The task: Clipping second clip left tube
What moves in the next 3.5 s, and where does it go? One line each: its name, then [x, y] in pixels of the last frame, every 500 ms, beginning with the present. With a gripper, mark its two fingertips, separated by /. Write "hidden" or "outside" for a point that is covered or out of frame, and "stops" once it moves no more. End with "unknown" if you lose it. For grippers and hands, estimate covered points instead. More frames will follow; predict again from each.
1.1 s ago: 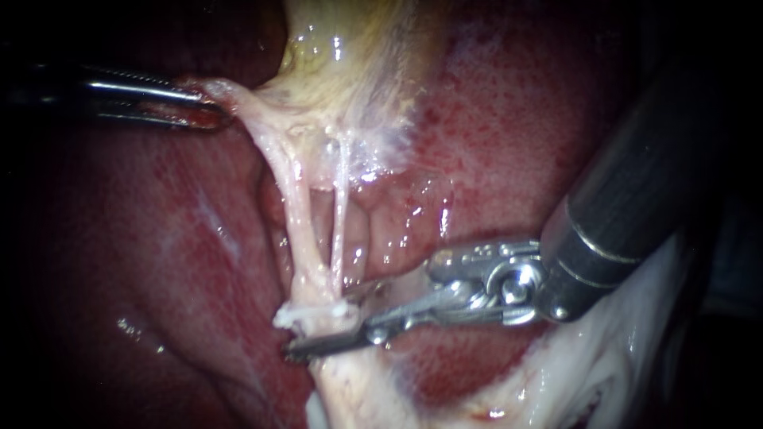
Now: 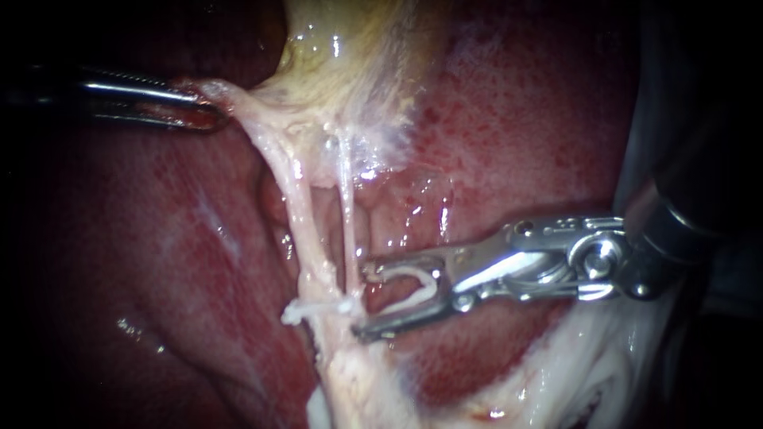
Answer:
white surgical clip: [402, 291] [395, 280] [370, 285] [347, 288] [322, 304] [302, 318] [293, 324] [287, 328]
white locked surgical clip: [321, 310] [316, 309] [315, 307] [313, 311] [307, 318] [299, 327] [294, 336] [291, 341]
thick pale duct: [305, 235] [303, 232] [303, 231] [302, 232] [299, 236] [294, 242] stops
right gripper: [355, 334]/[365, 269] [342, 325]/[352, 257] [318, 324]/[330, 261] [296, 325]/[310, 268] [273, 343]/[284, 285] [253, 352]/[260, 302] [245, 347]/[250, 316] [240, 344]/[243, 324]

